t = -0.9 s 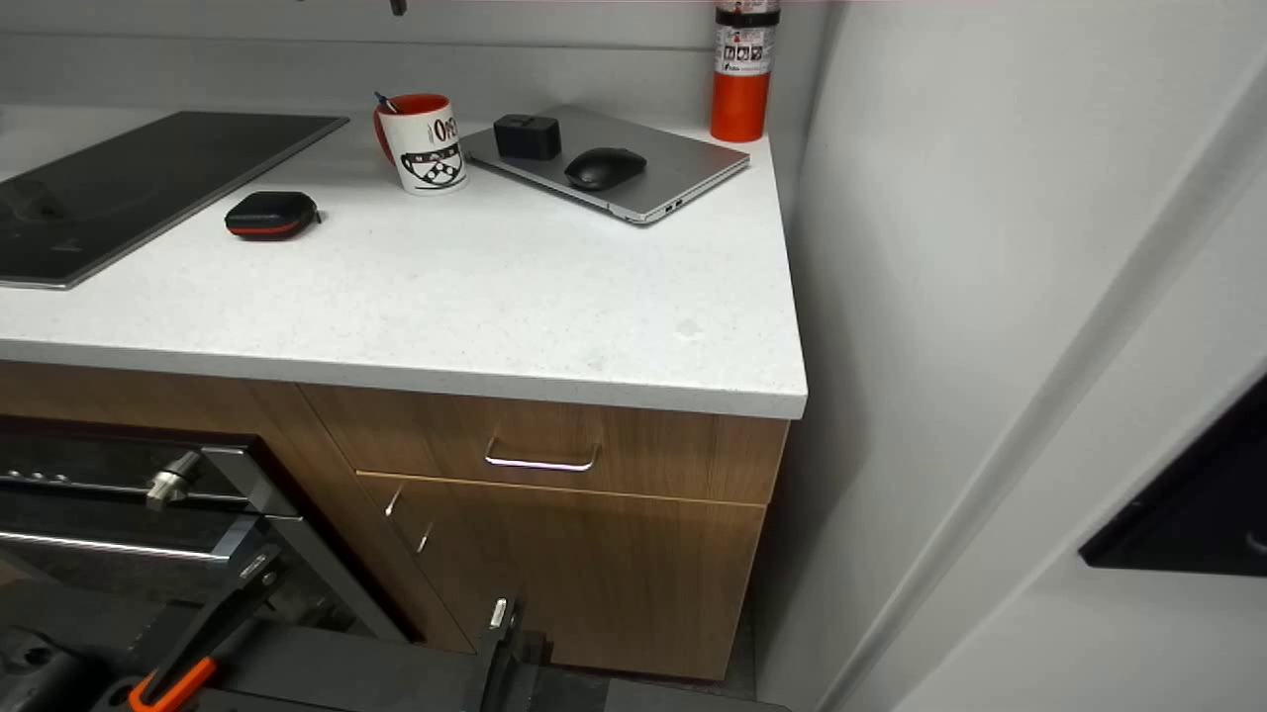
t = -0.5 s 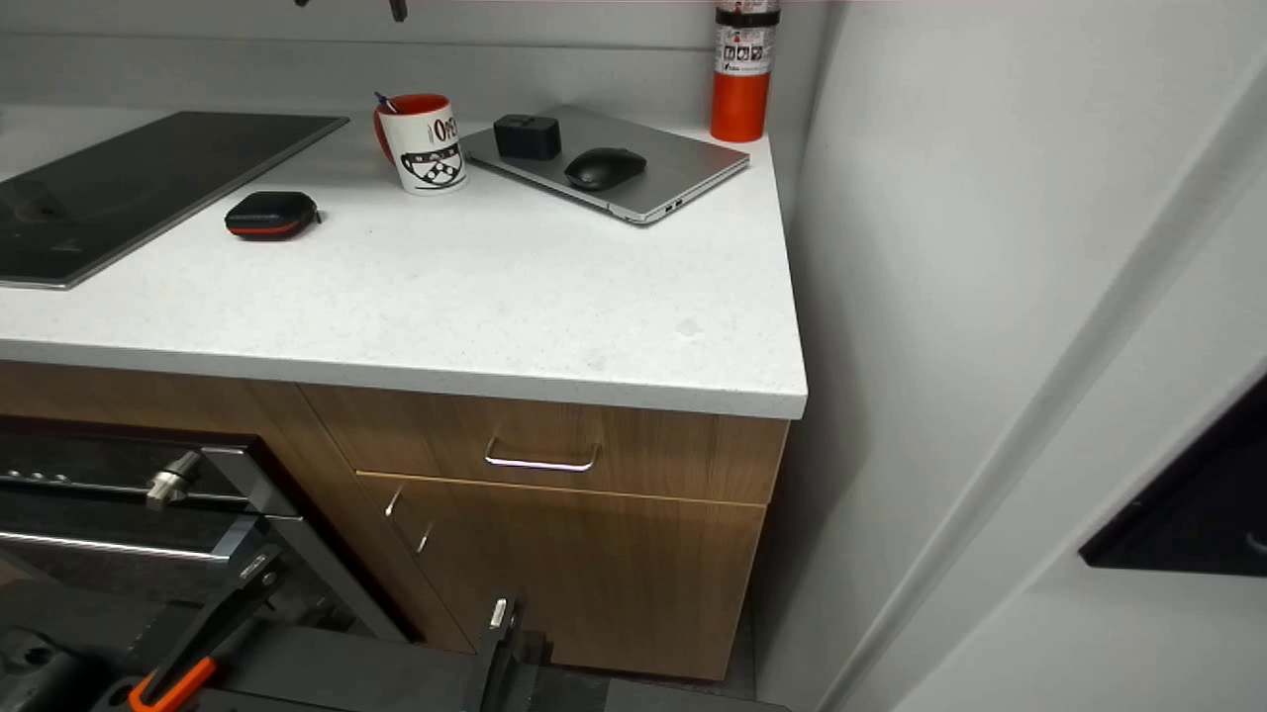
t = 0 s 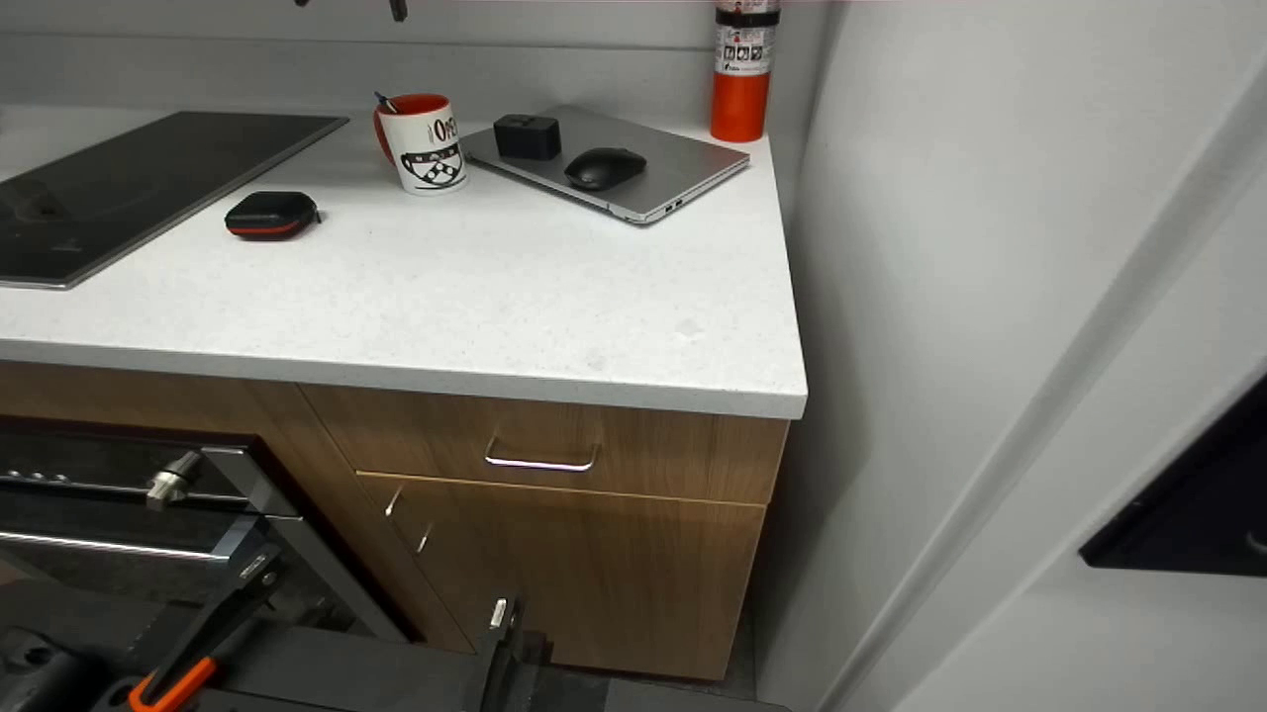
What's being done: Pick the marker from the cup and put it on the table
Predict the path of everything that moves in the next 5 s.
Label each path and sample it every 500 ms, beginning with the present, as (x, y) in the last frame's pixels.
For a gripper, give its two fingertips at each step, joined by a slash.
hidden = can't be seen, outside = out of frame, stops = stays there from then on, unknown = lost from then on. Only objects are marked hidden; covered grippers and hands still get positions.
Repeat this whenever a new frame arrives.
black marker: (410, 133) (410, 133) (410, 133) (409, 132) (404, 127) (388, 102) (372, 76) (403, 118) (467, 190) (486, 224) (487, 225)
gripper: (399, 16)/(309, 2) (414, 79)/(329, 69) (415, 100)/(345, 90) (386, 105)/(364, 102) (380, 93)/(376, 92) (376, 44)/(370, 43) (338, 40)/(332, 39) (370, 96)/(364, 95) (446, 204)/(441, 203) (471, 225)/(431, 218) (507, 209)/(427, 193)

